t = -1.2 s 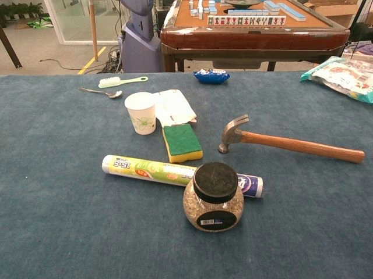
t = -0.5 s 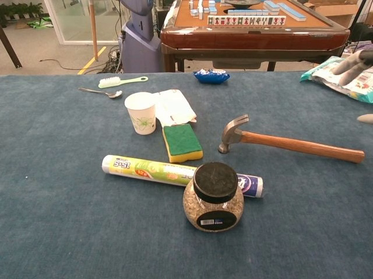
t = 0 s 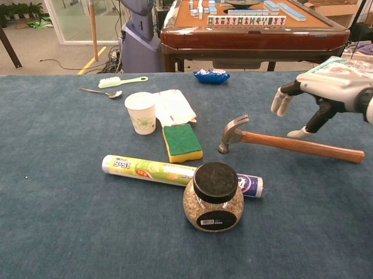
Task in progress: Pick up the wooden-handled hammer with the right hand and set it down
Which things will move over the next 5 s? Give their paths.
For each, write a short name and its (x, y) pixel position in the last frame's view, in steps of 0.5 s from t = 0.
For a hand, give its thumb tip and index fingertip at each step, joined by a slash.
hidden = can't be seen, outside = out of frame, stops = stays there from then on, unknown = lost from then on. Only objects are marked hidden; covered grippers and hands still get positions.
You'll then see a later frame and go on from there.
wooden-handled claw hammer: (287, 144) (287, 144) (287, 144) (287, 144) (288, 144) (289, 143) (291, 138) (292, 133) (288, 121) (294, 115) (300, 113)
five-fingered robot hand: (288, 135)/(272, 111) (264, 143)/(251, 128) (263, 143)/(252, 134) (264, 145)/(254, 139) (264, 146)/(257, 144) (265, 145)/(258, 147) (265, 142)/(259, 144) (266, 139)/(260, 142) (267, 130)/(260, 134) (272, 124)/(265, 128) (276, 121)/(269, 126)

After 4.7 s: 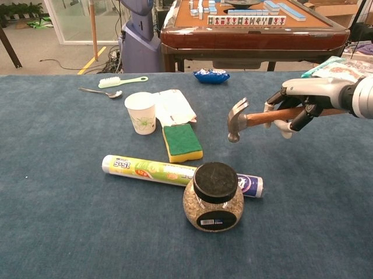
wooden-handled claw hammer: (297, 113) (301, 113) (287, 107) (275, 110) (268, 109) (257, 112) (248, 118) (257, 110) (281, 109) (295, 118) (283, 137)
five-fingered robot hand: (275, 121)/(267, 127) (277, 120)/(270, 126) (258, 114)/(250, 120) (246, 118)/(239, 123) (239, 116)/(231, 122) (227, 118)/(220, 123) (220, 125)/(213, 129) (222, 115)/(217, 121) (243, 114)/(238, 120) (262, 119)/(255, 115) (282, 118)/(269, 76)

